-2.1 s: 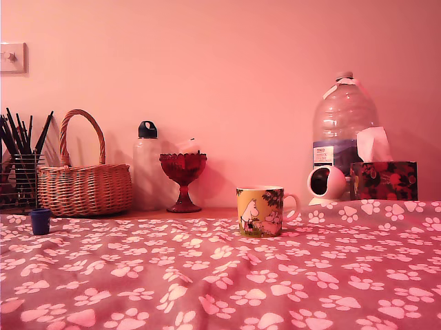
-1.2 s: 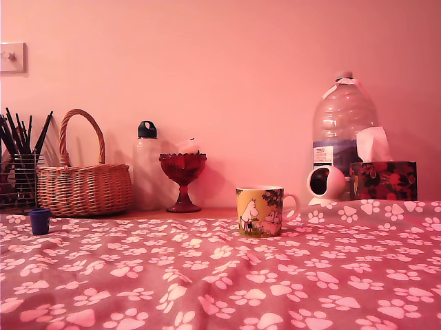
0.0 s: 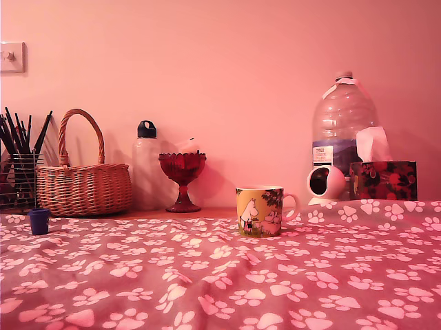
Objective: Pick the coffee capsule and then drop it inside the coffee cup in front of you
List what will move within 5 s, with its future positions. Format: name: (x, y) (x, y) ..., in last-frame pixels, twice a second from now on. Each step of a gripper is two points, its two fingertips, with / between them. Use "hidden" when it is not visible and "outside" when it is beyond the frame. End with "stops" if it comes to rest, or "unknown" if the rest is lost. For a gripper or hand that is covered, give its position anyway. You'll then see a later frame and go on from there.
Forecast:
gripper: outside outside outside outside outside outside outside/(16, 198) outside/(30, 203) (10, 205)/(44, 202) (24, 215)/(55, 213) (32, 217)/(62, 217)

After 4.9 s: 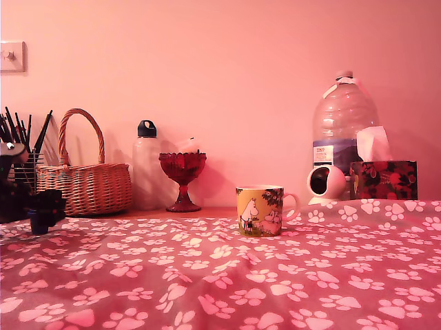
blue coffee capsule: (40, 221) (40, 221) (45, 216) (50, 200) (75, 180) (119, 158) (162, 148) (198, 143) (224, 139) (226, 127) (229, 118)
gripper: (31, 215)/(61, 215) (31, 223)/(61, 223) (47, 226)/(59, 225) (54, 207)/(65, 206) (81, 188)/(91, 186) (120, 165)/(129, 163) (167, 157)/(176, 154) (202, 153)/(212, 150) (230, 149)/(240, 145) (231, 143)/(241, 139) (233, 126)/(244, 122)

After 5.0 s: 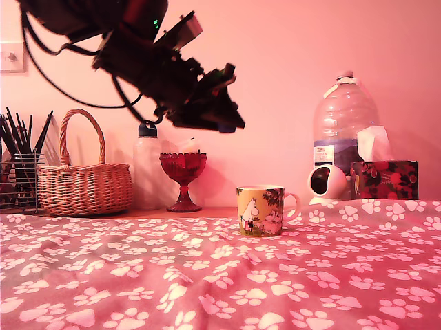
blue coffee capsule: (227, 118) (240, 118) (252, 140) (254, 170) (254, 177) (254, 177) hidden hidden hidden hidden hidden
gripper: (232, 128)/(243, 125) (246, 130)/(256, 126) (256, 150)/(266, 147) (258, 186)/(269, 184) (257, 187)/(268, 185) (257, 187)/(267, 186) (250, 189)/(272, 186) (244, 188)/(274, 181) (237, 130)/(246, 126) (202, 136)/(203, 135) (120, 150)/(120, 150)

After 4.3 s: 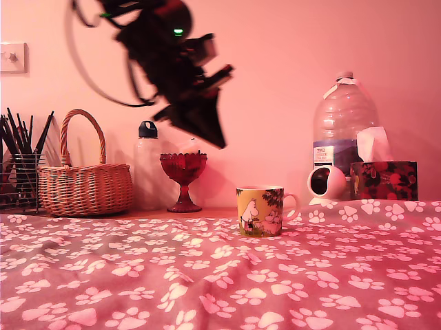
gripper: (225, 146)/(225, 146) (154, 127)/(155, 127) (87, 150)/(87, 150) (53, 152)/(54, 152) (35, 147)/(35, 147) (69, 128)/(69, 127) (83, 154)/(83, 154) (87, 154)/(87, 154) (92, 167)/(102, 163) (99, 179)/(128, 175) (112, 217)/(142, 219)

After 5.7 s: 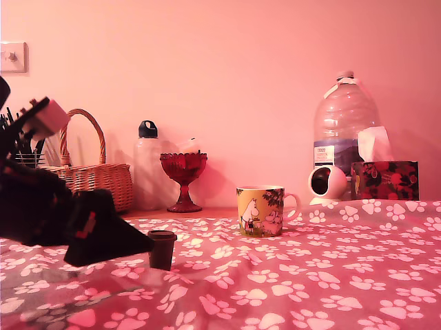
dark brown coffee capsule: (161, 250) (161, 250) (161, 250) (161, 250) (162, 245) (161, 212) (162, 159) (168, 144) (175, 130) (189, 142) (215, 136)
gripper: (121, 236)/(151, 242) (146, 243)/(173, 247) (157, 243)/(185, 247) (160, 255)/(185, 259) (167, 256)/(177, 258) (167, 223)/(177, 223) (166, 164)/(176, 162) (173, 154)/(184, 151) (174, 145)/(185, 141) (191, 156)/(202, 153) (213, 142)/(223, 139)

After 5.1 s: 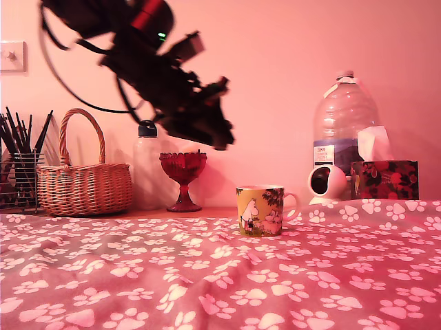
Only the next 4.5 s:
dark brown coffee capsule: (220, 134) (244, 140) (254, 157) (253, 167) (252, 168) (252, 167) hidden hidden hidden hidden
gripper: (220, 144)/(231, 141) (250, 145)/(260, 142) (257, 167)/(268, 164) (251, 178)/(262, 177) (252, 178)/(262, 177) (253, 176)/(264, 175) (247, 166)/(275, 162) (249, 171)/(269, 167) (253, 157)/(253, 157) (235, 127)/(235, 127)

